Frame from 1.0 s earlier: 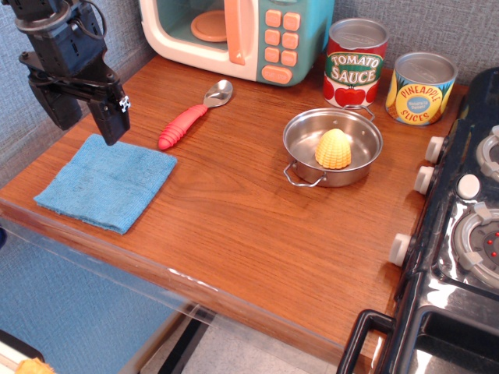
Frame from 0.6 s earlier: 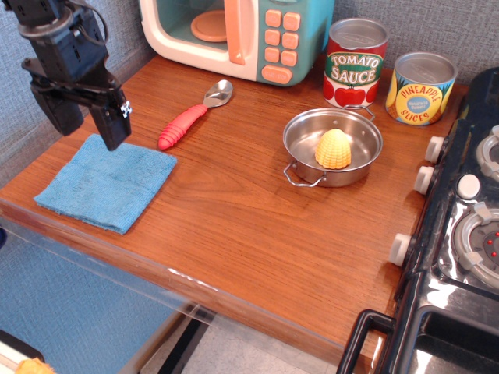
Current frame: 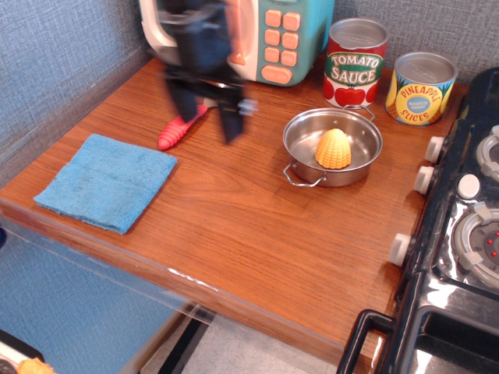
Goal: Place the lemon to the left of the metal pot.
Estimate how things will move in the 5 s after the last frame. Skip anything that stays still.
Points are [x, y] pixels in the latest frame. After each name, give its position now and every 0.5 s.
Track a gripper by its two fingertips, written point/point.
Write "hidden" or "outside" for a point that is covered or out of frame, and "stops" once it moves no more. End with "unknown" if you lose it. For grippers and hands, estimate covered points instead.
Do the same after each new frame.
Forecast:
yellow toy corn piece: [333, 150] [333, 150] [332, 149] [331, 149] [329, 148] [327, 148] [326, 147] [323, 134] [310, 72] [247, 91] [244, 105]
black robot gripper: [188, 122]/[229, 143] [271, 127]/[313, 153] [291, 135]/[331, 158] [297, 146]/[336, 166] [301, 158]/[334, 171] [304, 155]/[338, 169] [306, 152]/[341, 168] [305, 138]/[339, 154] [295, 76]/[328, 90] [231, 89]/[263, 102] [221, 82]/[258, 96]

